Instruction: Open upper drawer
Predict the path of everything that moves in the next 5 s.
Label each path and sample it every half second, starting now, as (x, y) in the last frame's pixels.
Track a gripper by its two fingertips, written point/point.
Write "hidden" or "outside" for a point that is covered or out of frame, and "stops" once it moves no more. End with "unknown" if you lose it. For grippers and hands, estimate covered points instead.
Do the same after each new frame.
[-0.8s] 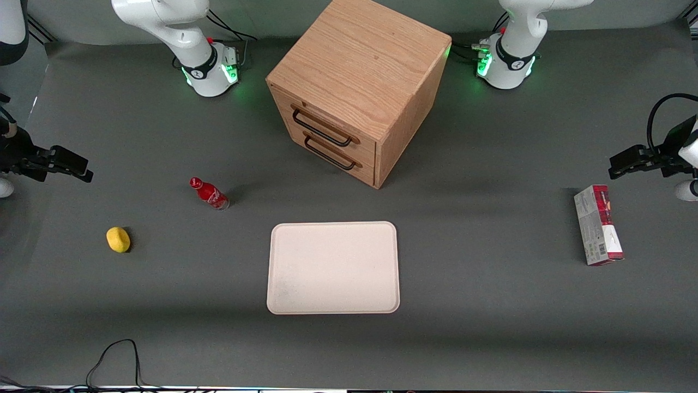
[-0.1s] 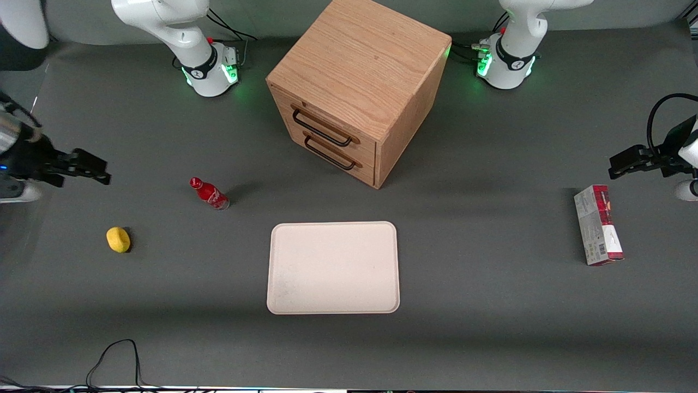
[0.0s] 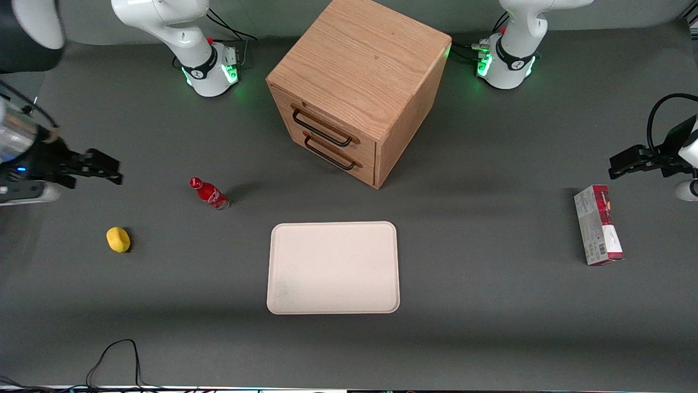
upper wooden drawer: (346, 92) (346, 92) (346, 92) (346, 92) (346, 92) (346, 92) (346, 92) (346, 92) (346, 92) (342, 98) (336, 107)
gripper: (77, 184)/(120, 181) (172, 180)/(211, 161) (255, 160)/(285, 133) (277, 155)/(302, 126) (291, 148)/(312, 116) (298, 153)/(317, 123) (306, 156)/(324, 127) (304, 160)/(322, 131) (303, 163)/(321, 136) (299, 168)/(317, 141) (287, 179)/(306, 151)

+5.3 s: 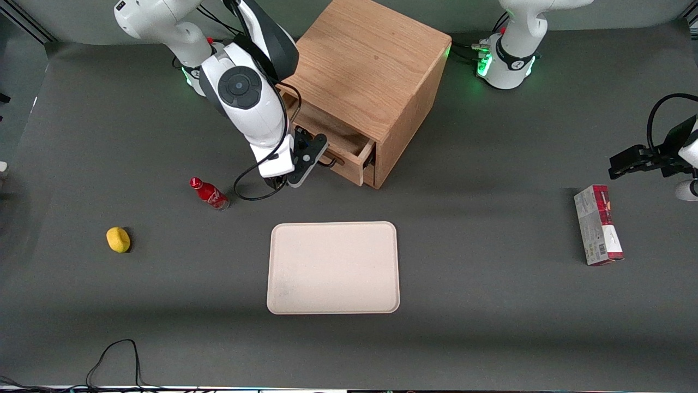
upper wooden drawer: (333, 111) (325, 121) (318, 132) (311, 143) (303, 154) (299, 160) stops
gripper: (285, 183)/(304, 155) (278, 196)/(298, 168) (266, 207)/(287, 179) (258, 217)/(280, 189) (247, 229)/(269, 201) (240, 235)/(262, 207) (221, 233)/(248, 203) (138, 207)/(181, 188) (73, 194)/(118, 187) (47, 187)/(89, 184) (55, 180)/(97, 177)

